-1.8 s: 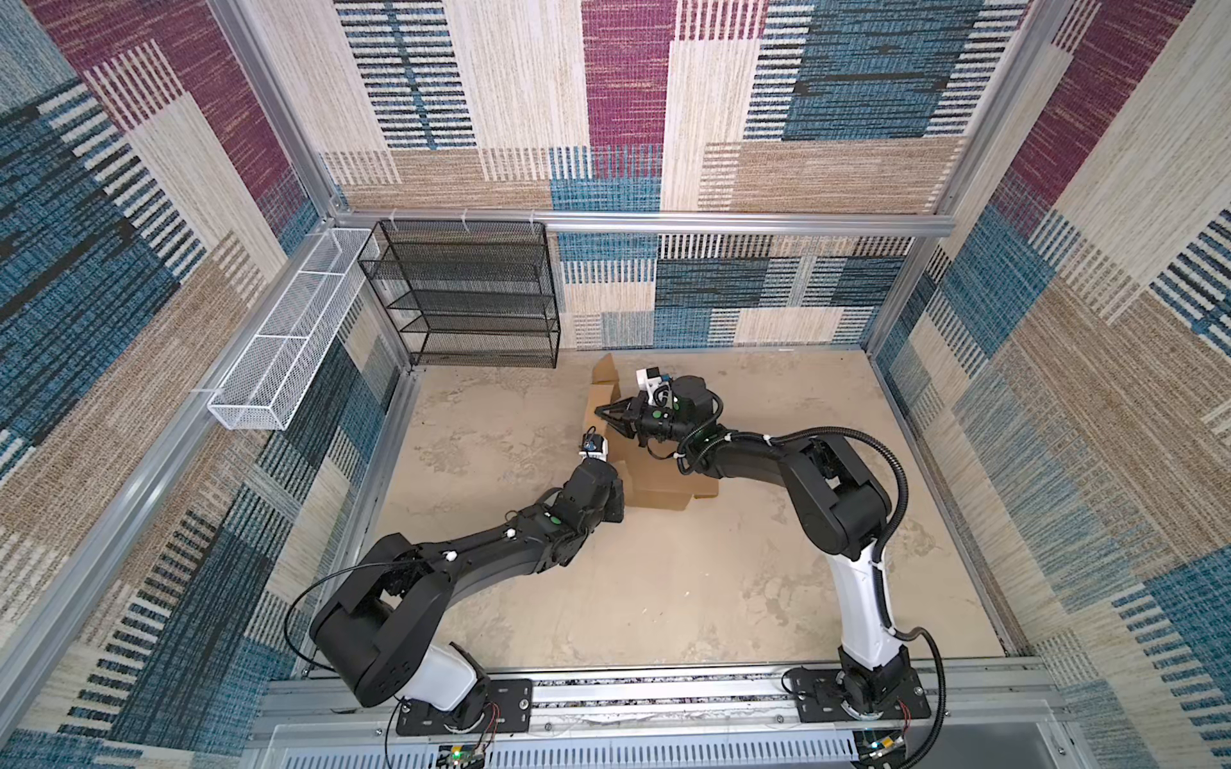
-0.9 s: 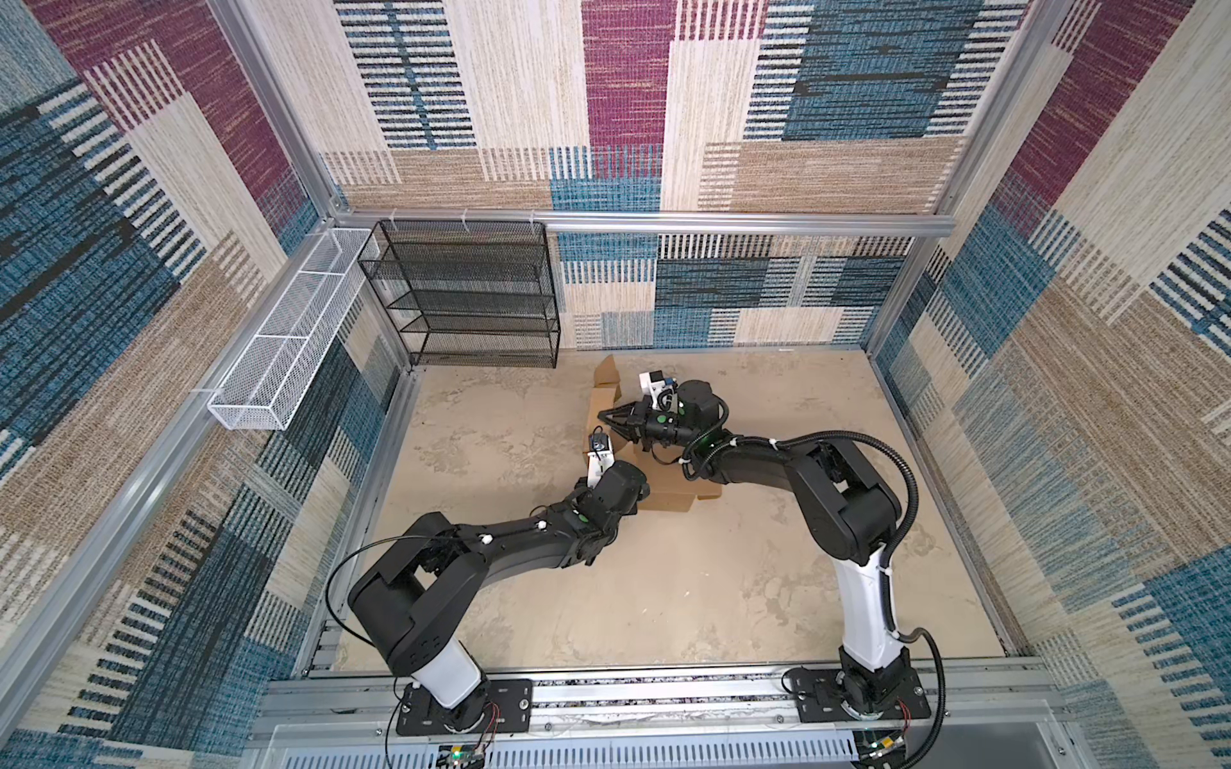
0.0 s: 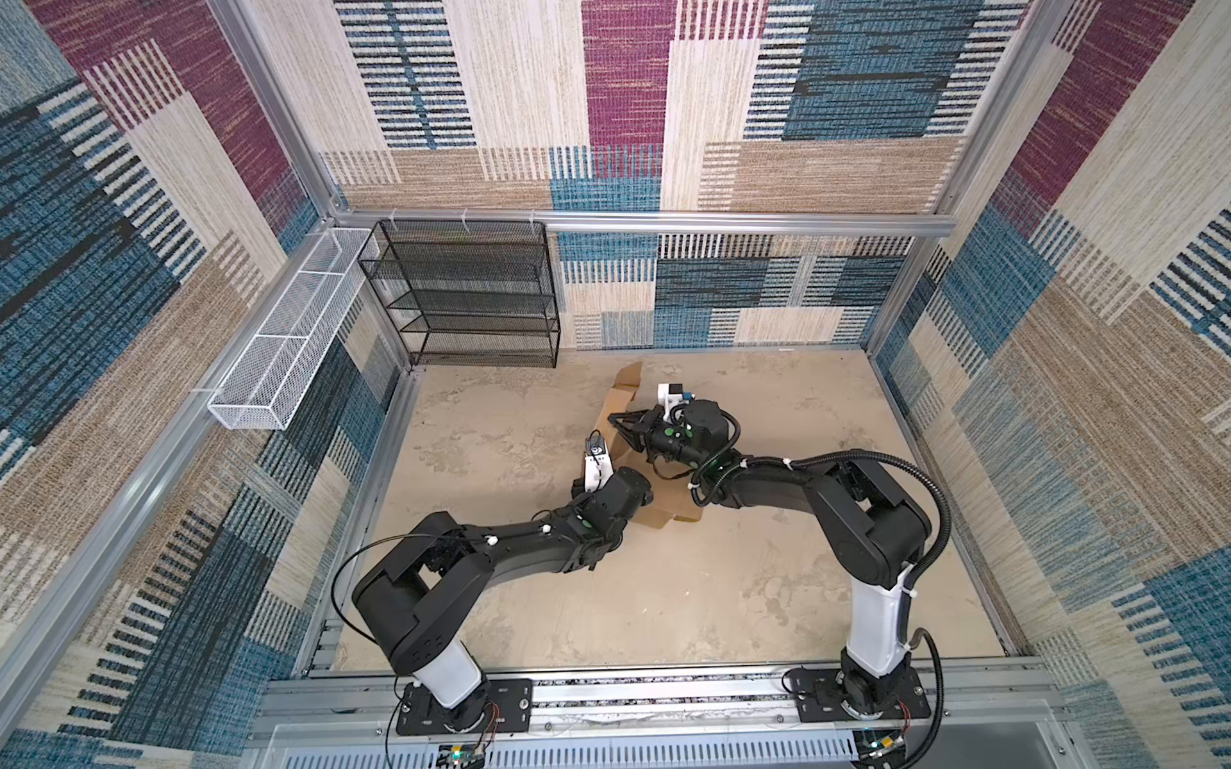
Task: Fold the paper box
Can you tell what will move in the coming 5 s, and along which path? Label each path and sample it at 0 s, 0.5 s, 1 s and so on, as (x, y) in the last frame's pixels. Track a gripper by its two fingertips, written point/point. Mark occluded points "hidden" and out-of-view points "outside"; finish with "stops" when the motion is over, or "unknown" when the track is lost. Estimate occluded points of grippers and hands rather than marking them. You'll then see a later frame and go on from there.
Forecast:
brown cardboard box: (640, 458) (639, 454) (639, 455) (641, 472) (644, 489) (646, 503) stops
robot's left gripper: (589, 477)/(616, 473) (592, 472)/(606, 470) (592, 471)/(595, 471) (589, 471)/(591, 471) (580, 476)/(583, 476) (593, 470)/(596, 470) (597, 473)/(600, 473) (597, 473)/(599, 473) (587, 469)/(599, 470) (586, 460)/(602, 462) (593, 457)/(595, 457)
robot's right gripper: (610, 417)/(610, 418) (603, 414)/(603, 415) (603, 411)/(603, 414) (603, 410)/(609, 427) (630, 429)/(642, 447) (649, 394)/(656, 397) (623, 419)/(624, 419) (621, 435)/(622, 435) stops

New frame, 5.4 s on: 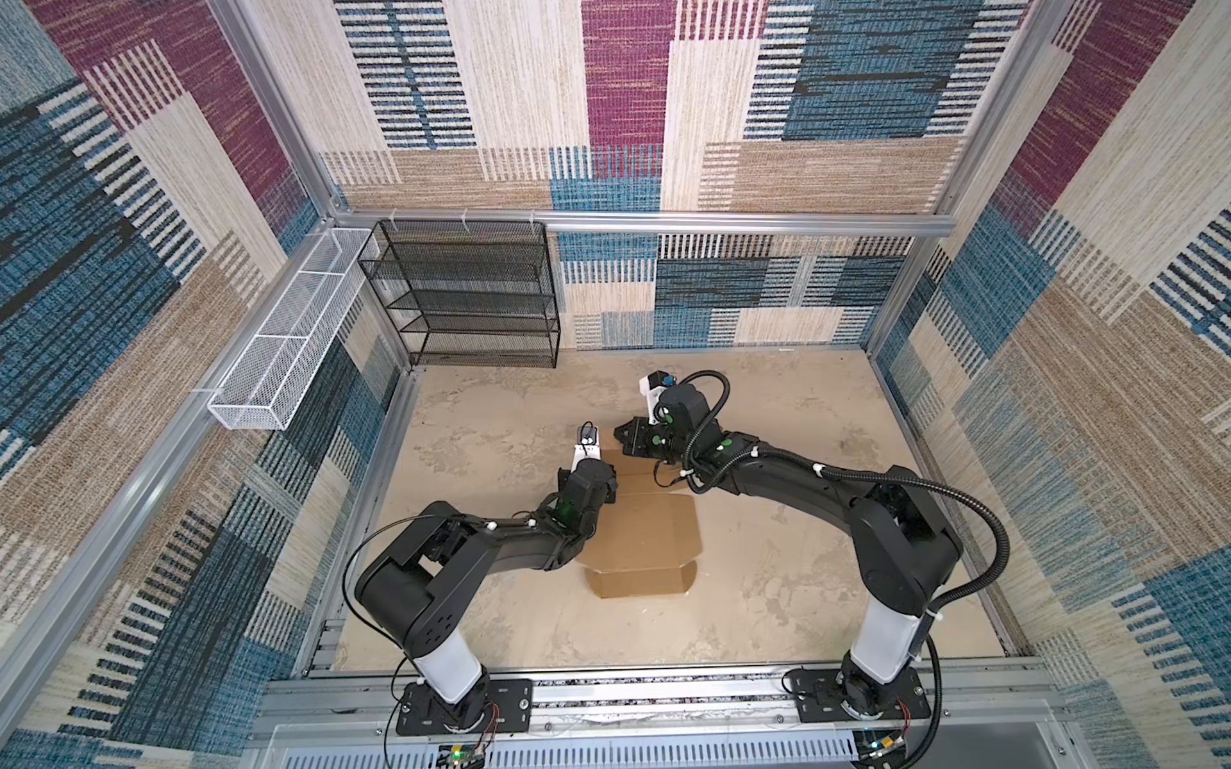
robot's right gripper: (615, 432)/(616, 433) (615, 432)/(616, 432) (610, 426)/(617, 427) (619, 406)/(640, 407) (646, 441)/(679, 441) (629, 441)/(660, 442) (644, 447)/(675, 448) (689, 490)/(693, 490) (689, 487)/(690, 487) (687, 482)/(689, 482) (679, 499)/(680, 499)

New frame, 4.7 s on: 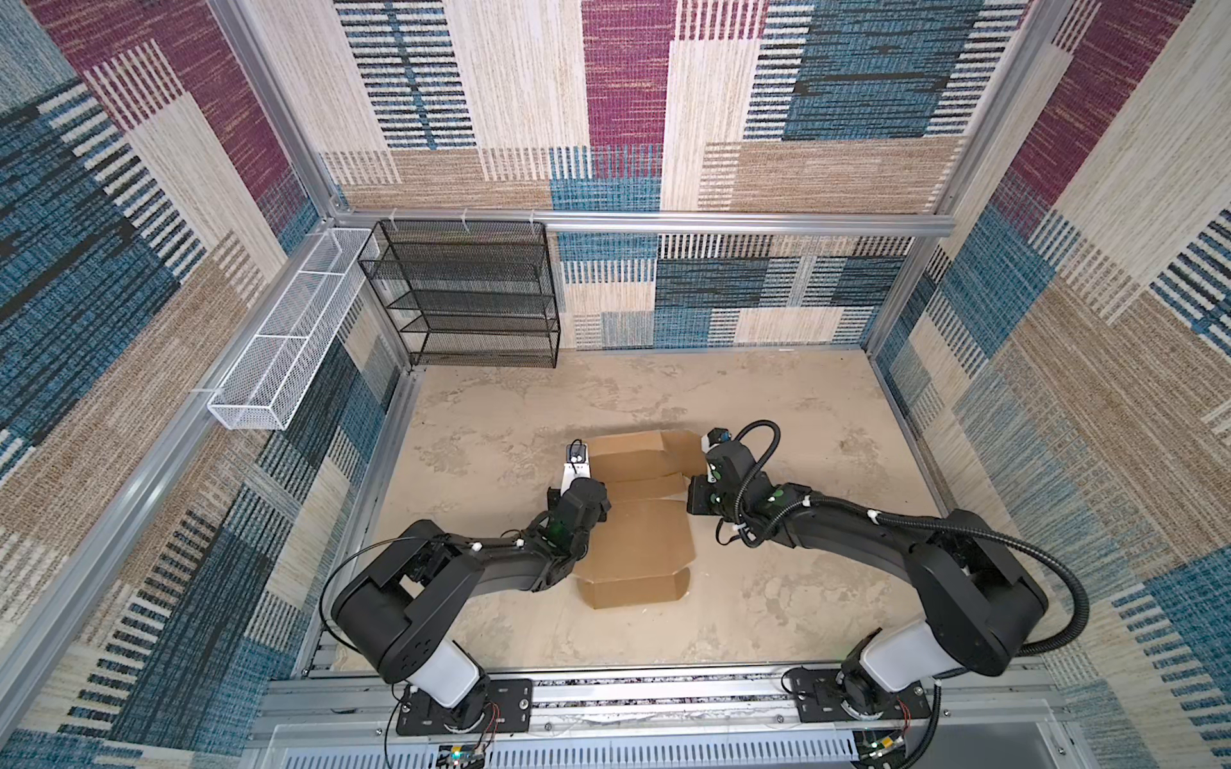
robot's right gripper: (689, 489)/(691, 489) (675, 508)/(676, 508) (673, 492)/(675, 492) (685, 490)/(686, 490) (691, 495)/(692, 495) (681, 482)/(682, 482) (659, 484)/(660, 483) (676, 472)/(685, 471) (700, 463)/(723, 461) (687, 449)/(701, 447) (682, 447)/(686, 446)

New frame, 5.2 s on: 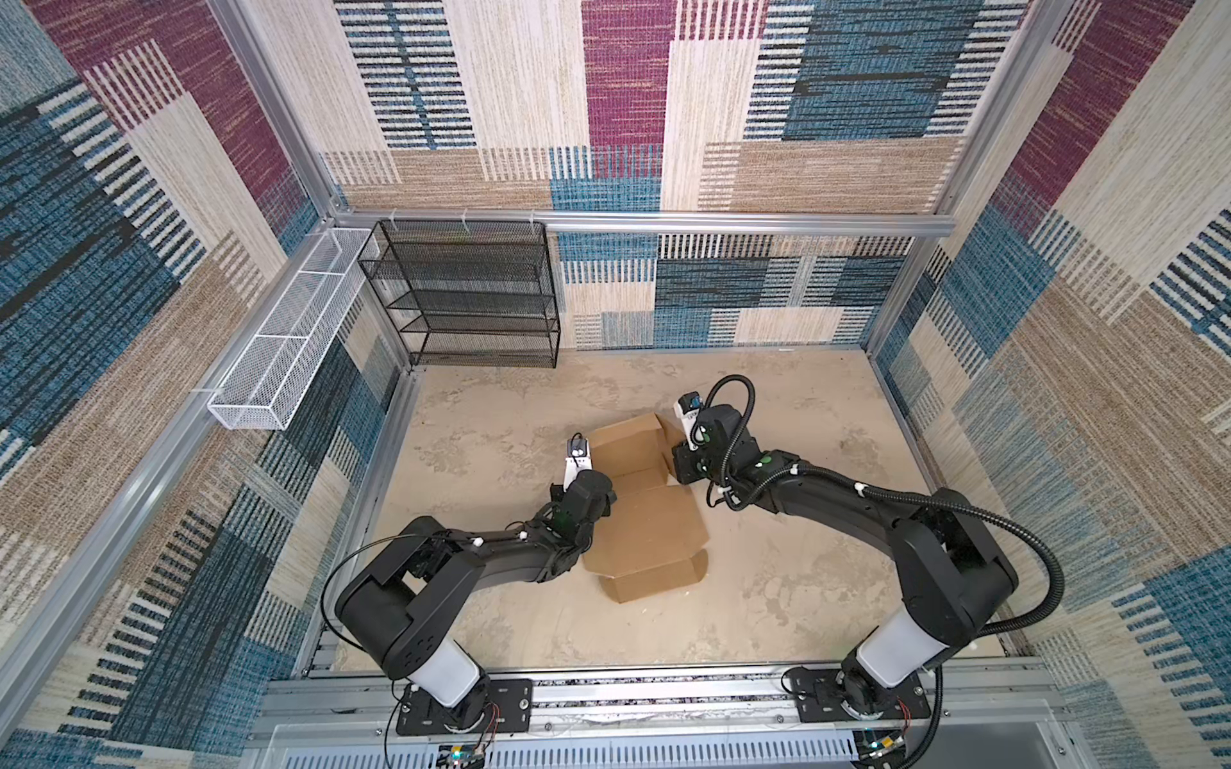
robot's right gripper: (674, 450)/(677, 449) (669, 473)/(673, 471) (667, 475)/(674, 473) (665, 476)/(676, 472) (663, 476)/(681, 471) (662, 476)/(685, 470) (670, 480)/(697, 473) (696, 474)/(726, 468) (708, 468)/(737, 464) (687, 465)/(710, 458) (666, 474)/(687, 463)

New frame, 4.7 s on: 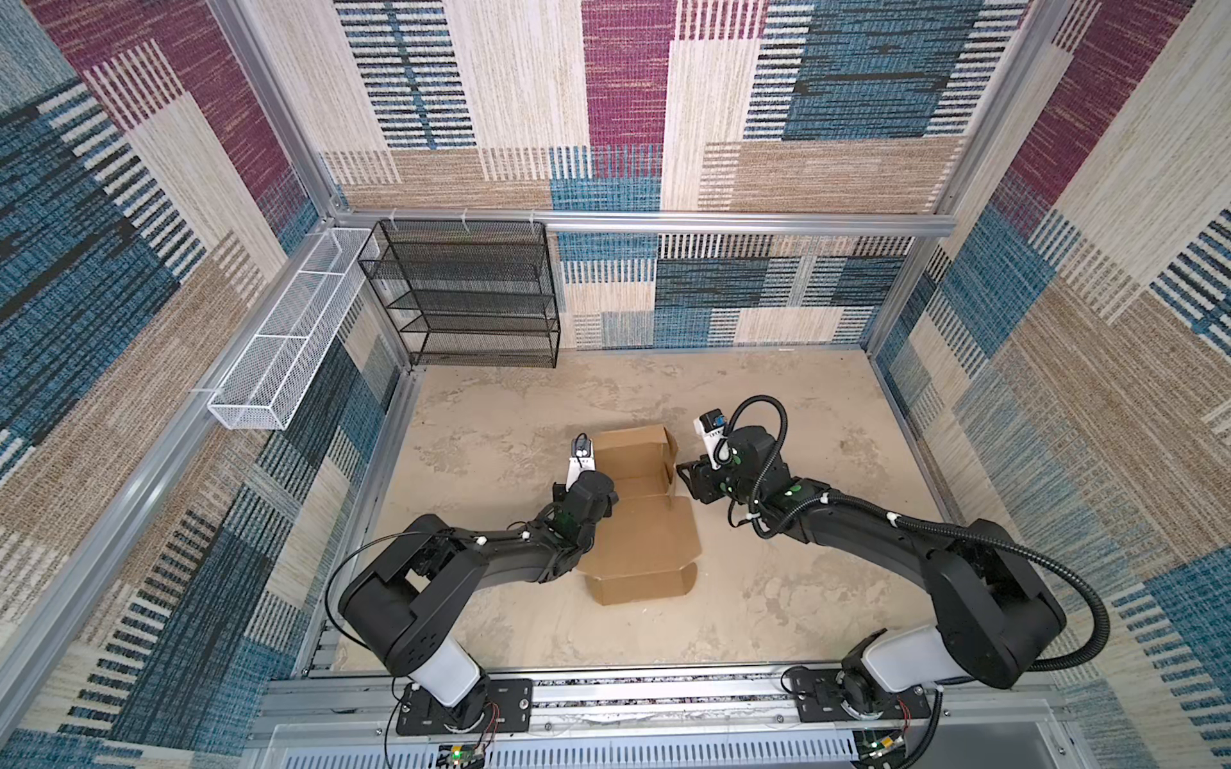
robot's right gripper: (678, 469)/(700, 460) (662, 472)/(683, 462) (659, 464)/(677, 455) stops

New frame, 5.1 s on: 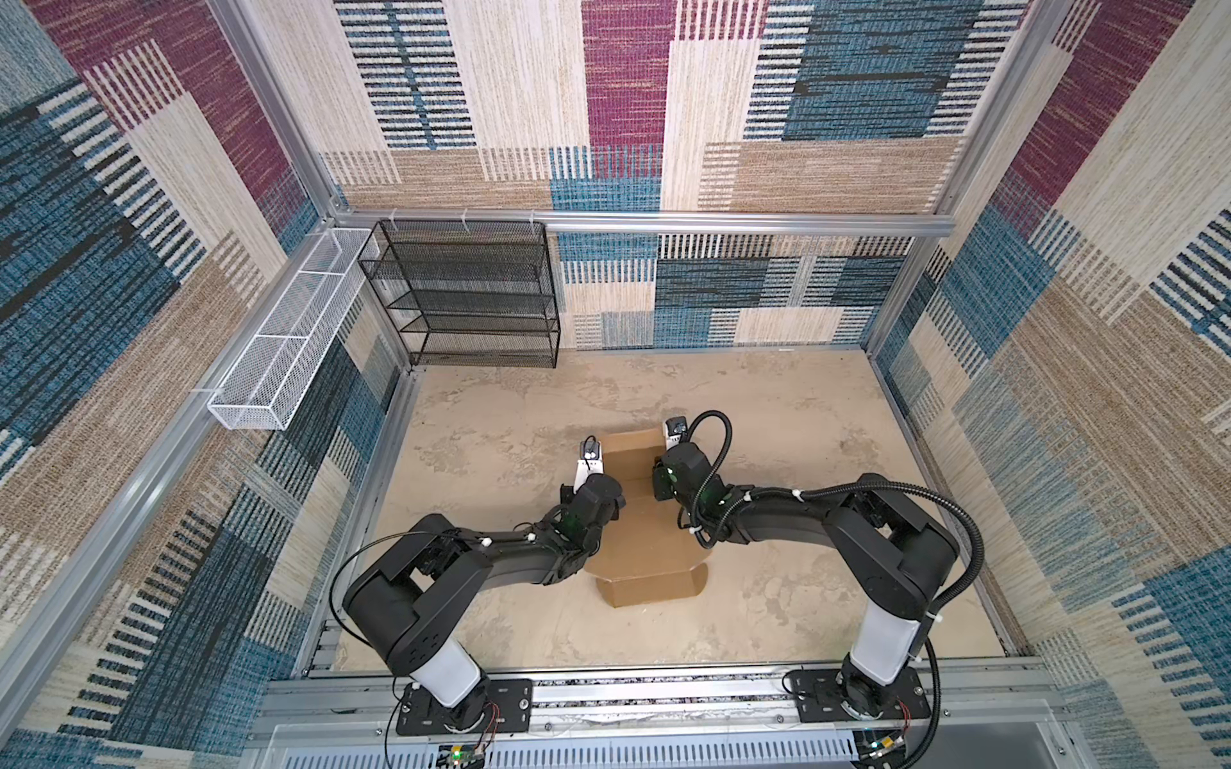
robot's left gripper: (596, 475)/(598, 475) (594, 476)/(596, 476) (594, 476)/(596, 477) (588, 478)/(600, 479) (584, 479)/(597, 479) (590, 473)/(592, 473) (585, 471)/(597, 472) (582, 474)/(593, 474) (584, 474)/(586, 474) (576, 478)/(590, 478) (569, 484)/(587, 484)

